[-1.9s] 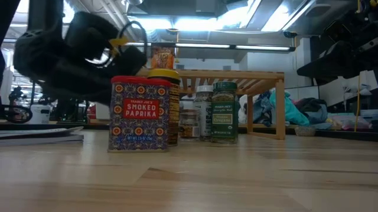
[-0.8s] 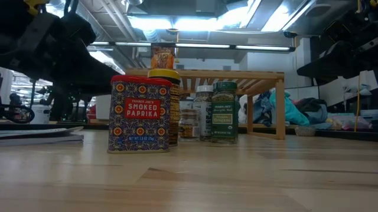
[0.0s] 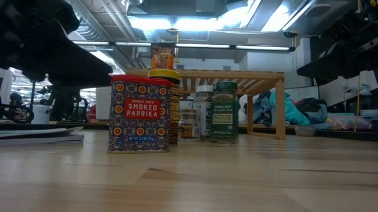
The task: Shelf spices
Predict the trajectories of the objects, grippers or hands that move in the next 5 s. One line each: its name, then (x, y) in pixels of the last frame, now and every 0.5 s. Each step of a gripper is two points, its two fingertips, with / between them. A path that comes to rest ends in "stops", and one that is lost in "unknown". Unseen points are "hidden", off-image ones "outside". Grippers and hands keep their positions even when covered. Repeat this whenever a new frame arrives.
smoked paprika tin: (140, 114) (140, 114) (140, 114) (140, 114) (141, 115) (142, 115) (142, 115) (142, 114) (141, 101) (135, 53) (135, 9)
brown canister with yellow lid: (163, 108) (163, 108) (163, 108) (163, 108) (165, 108) (171, 108) stops
robot's left gripper: (113, 82)/(108, 72) (116, 92)/(107, 77) (117, 95)/(109, 68) (129, 102)/(131, 80) (144, 118)/(152, 101) (152, 125)/(164, 111) (152, 125)/(166, 108) (154, 125)/(164, 113) (152, 122)/(159, 111) (153, 48)/(156, 25) outside

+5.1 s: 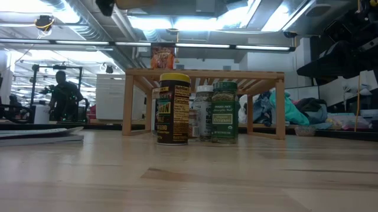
smoked paprika tin: (135, 0) (144, 11) (153, 23) (156, 33) (151, 38) (152, 53) (156, 52) (156, 55) stops
robot's left gripper: outside (158, 13)/(158, 6) (162, 28)/(164, 25) (162, 38)/(163, 33) (158, 43)/(158, 38) (160, 61)/(160, 57) (163, 58)/(163, 54) (163, 59)/(163, 55) (163, 55)/(165, 51) stops

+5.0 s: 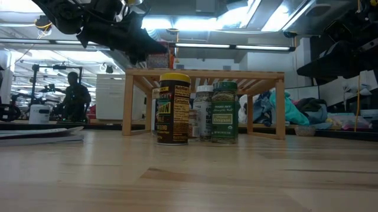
robot's left gripper: (163, 56)/(165, 50) (163, 56)/(165, 50) (163, 56)/(165, 49) (164, 55)/(166, 46) (162, 33)/(163, 22) (133, 8)/outside (100, 35)/(93, 17) (96, 67)/(93, 53) (123, 76)/(122, 66) (123, 81)/(121, 73) (120, 86)/(119, 78)
robot's right gripper: (300, 66)/(299, 66) (300, 66)/(299, 66) (300, 66)/(299, 66) (300, 66)/(299, 66) (300, 66)/(299, 66) (300, 66)/(299, 66) (300, 66)/(299, 66) (300, 66)/(299, 66) (300, 65)/(299, 65) (300, 55)/(296, 62) (288, 42)/(279, 61)

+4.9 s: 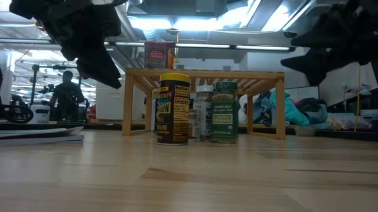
green oregano jar: (224, 113) (224, 113) (221, 113) (217, 113) (214, 112) (211, 112) (207, 111) (204, 111) (203, 110) (202, 74) (194, 34)
robot's right gripper: (291, 37)/(282, 57) (255, 70)/(252, 80) (228, 88)/(231, 94) (221, 78)/(226, 87) (218, 74)/(224, 85) (213, 86)/(220, 95) (193, 103)/(202, 109) (192, 105)/(200, 111) (192, 105)/(198, 112) (195, 71)/(199, 82) (188, 17)/(191, 27)

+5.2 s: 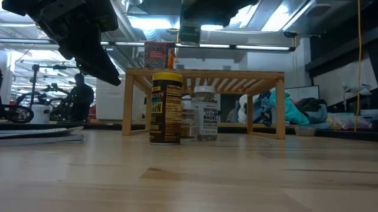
green oregano jar: (190, 21) (195, 21) (193, 36) (192, 51) (191, 56) (191, 58) stops
robot's right gripper: (185, 12)/(188, 19) (188, 17)/(190, 22) (196, 34)/(196, 39) (188, 52)/(188, 56) (187, 54)/(187, 57) (188, 55)/(188, 59) (187, 54)/(188, 60) (190, 48)/(190, 55) (198, 30)/(198, 38) outside/(223, 14) (272, 17)/(268, 31)

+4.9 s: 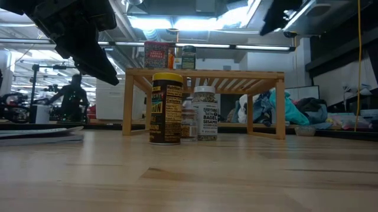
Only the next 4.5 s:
white bagel seasoning jar: (204, 114) (204, 114) (204, 114) (204, 114) (204, 114) (204, 114) (203, 114) (198, 113) (196, 113) (194, 112)
small glass spice jar: (187, 125) (187, 125) (187, 125) (187, 125) (187, 125) (187, 125) (186, 125) (183, 125) (179, 125) (172, 125)
robot's right gripper: (266, 15)/(262, 29) (298, 28)/(295, 37) (301, 62)/(300, 69) (272, 68)/(270, 78) (239, 79)/(239, 91) (214, 85)/(214, 96) (211, 89)/(210, 99) (204, 89)/(203, 101) (206, 91)/(204, 104) (207, 89)/(205, 104)

